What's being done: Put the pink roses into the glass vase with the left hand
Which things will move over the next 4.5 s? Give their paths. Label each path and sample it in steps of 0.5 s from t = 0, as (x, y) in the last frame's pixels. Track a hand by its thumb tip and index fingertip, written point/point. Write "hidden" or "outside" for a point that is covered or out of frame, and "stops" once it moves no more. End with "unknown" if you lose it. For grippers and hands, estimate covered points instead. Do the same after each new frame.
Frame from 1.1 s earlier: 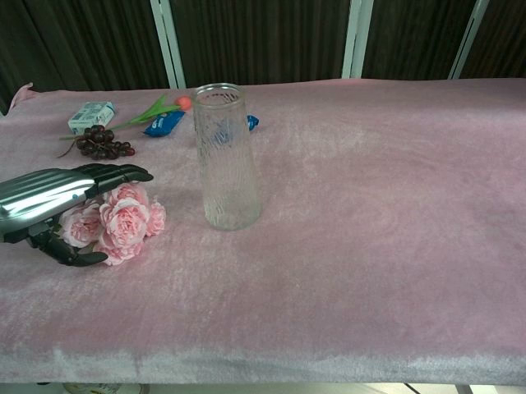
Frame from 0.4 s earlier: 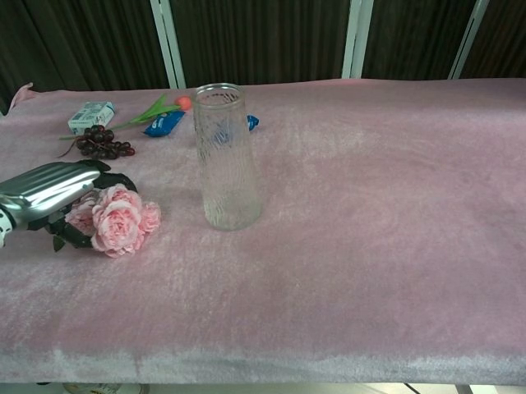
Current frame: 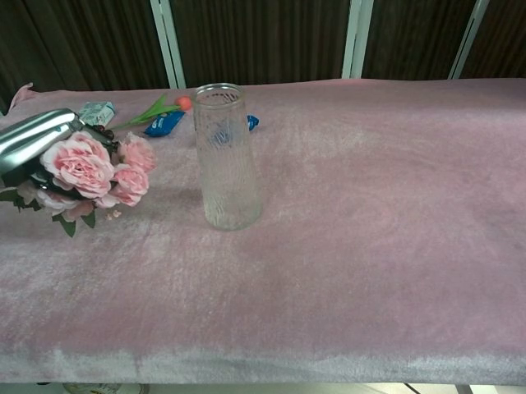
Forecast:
pink rose bouquet: (87, 177) (31, 34) (144, 8) (199, 7) (201, 10) (194, 20) (210, 42) (225, 49) stops
left robot hand: (87, 197)/(120, 151) outside outside outside outside outside (219, 0)/(224, 3) (247, 9)/(238, 2) outside outside

